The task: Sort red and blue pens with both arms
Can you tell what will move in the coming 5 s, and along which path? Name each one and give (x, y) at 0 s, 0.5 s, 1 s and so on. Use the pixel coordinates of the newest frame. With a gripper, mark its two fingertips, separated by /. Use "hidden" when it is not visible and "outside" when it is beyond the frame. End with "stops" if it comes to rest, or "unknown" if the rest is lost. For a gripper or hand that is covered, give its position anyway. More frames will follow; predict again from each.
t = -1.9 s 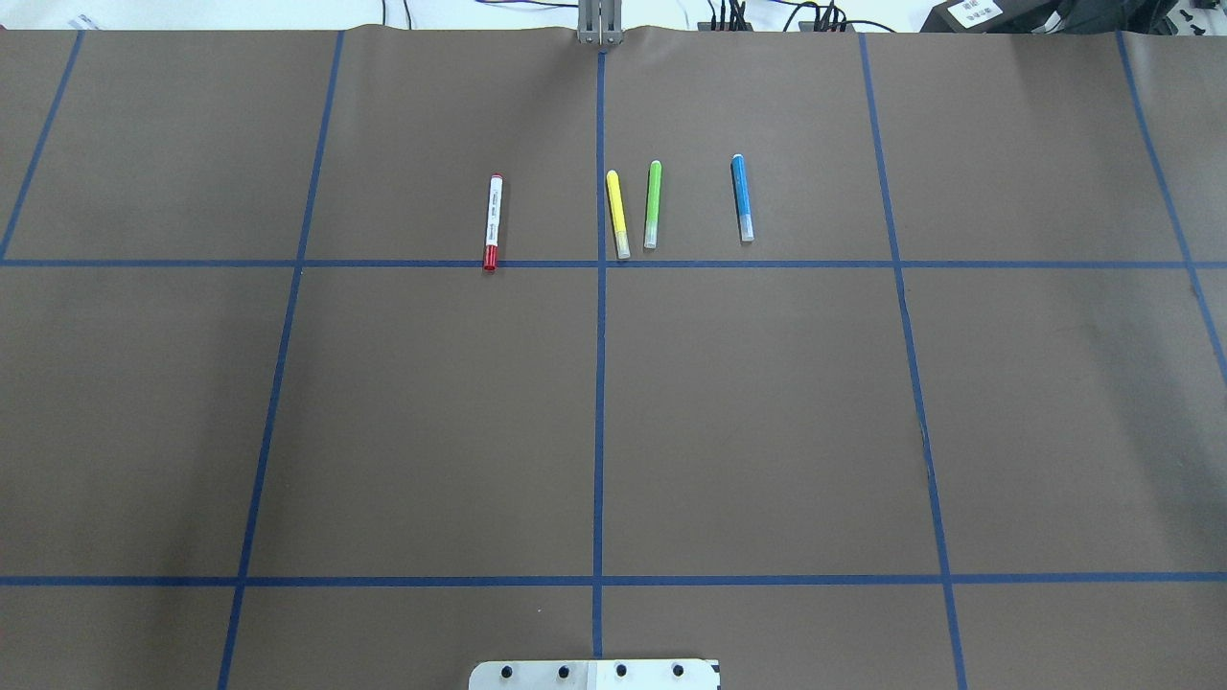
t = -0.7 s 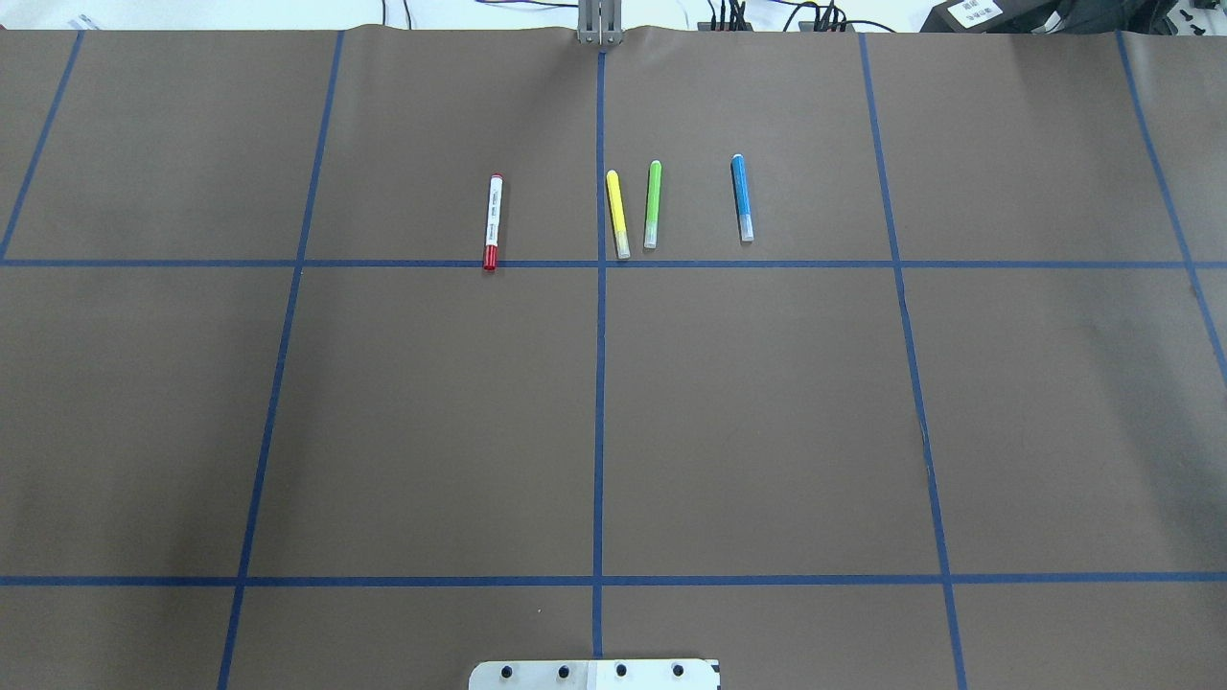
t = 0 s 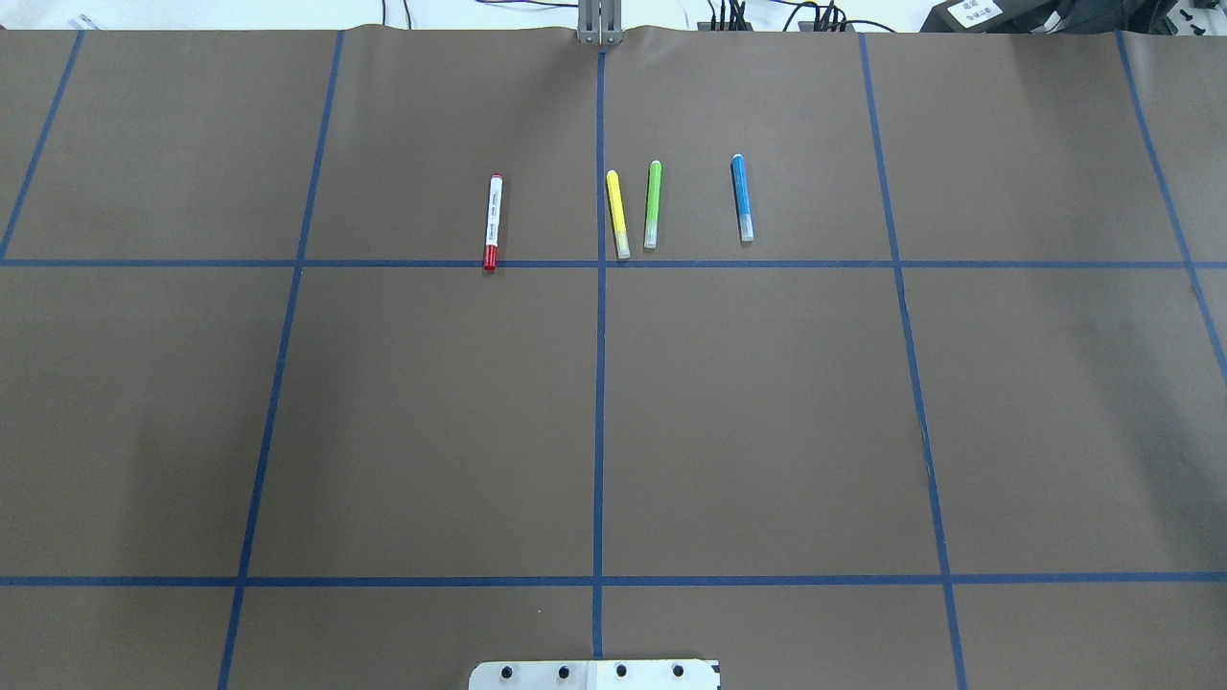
red and white marker pen: (493, 222) (493, 222) (493, 222) (493, 222) (493, 222) (493, 222) (493, 222) (493, 222) (489, 217) (457, 175) (342, 146)
robot's left gripper: outside outside/(27, 157) (186, 121)/(248, 132) (367, 165)/(438, 159) (447, 216)/(514, 213) (459, 238)/(518, 238) (468, 246)/(514, 246) (477, 256)/(514, 256) (492, 254)/(506, 254) (466, 209)/(478, 208) (400, 164)/(414, 161)
robot's right gripper: outside (1223, 240)/outside (1151, 239)/(1219, 226) (1087, 227)/(1153, 209) (1032, 205)/(1103, 197) (994, 189)/(1064, 183) (973, 179)/(1043, 173) (961, 176)/(1030, 169) (956, 170)/(1025, 164) (909, 168)/(980, 164) (840, 152)/(908, 146)

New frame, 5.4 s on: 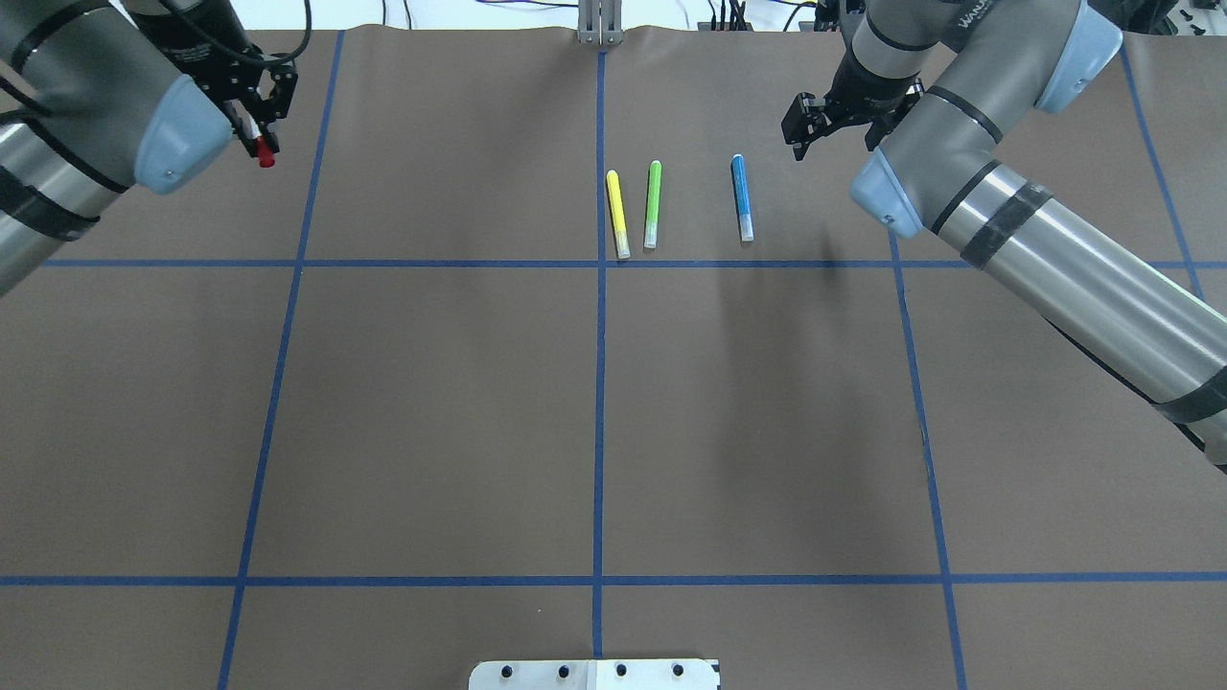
blue marker pen: (742, 197) (742, 197) (742, 197) (742, 197) (743, 197) (744, 197) (752, 183) (765, 159) (778, 134) (840, 105) (910, 76)
robot's left gripper: (263, 155)/(278, 151) (123, 159)/(141, 157) outside outside outside outside outside outside outside outside outside
robot's right gripper: (800, 158)/(866, 150) (769, 166)/(834, 163) (737, 186)/(798, 184) (720, 207)/(777, 206) (726, 222)/(773, 221) (733, 229)/(773, 228) (742, 230)/(758, 230) (745, 215)/(757, 215) (765, 171)/(777, 172) (818, 139)/(831, 138) (915, 114)/(928, 111)

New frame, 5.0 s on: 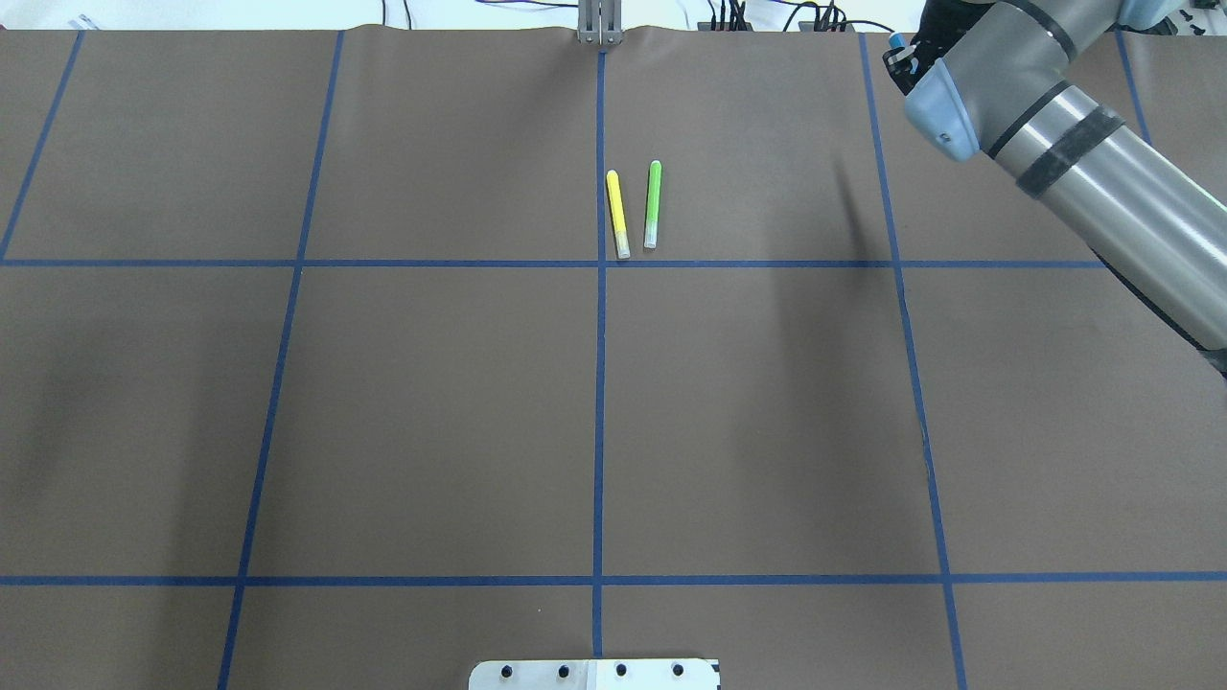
blue marker pen: (913, 75) (997, 78) (1065, 88) (1217, 119) hidden hidden hidden hidden hidden hidden hidden
robot's right gripper: (919, 114)/(932, 111) (1016, 118)/(1029, 114) (1120, 141)/(1135, 137) outside outside outside outside outside outside outside outside

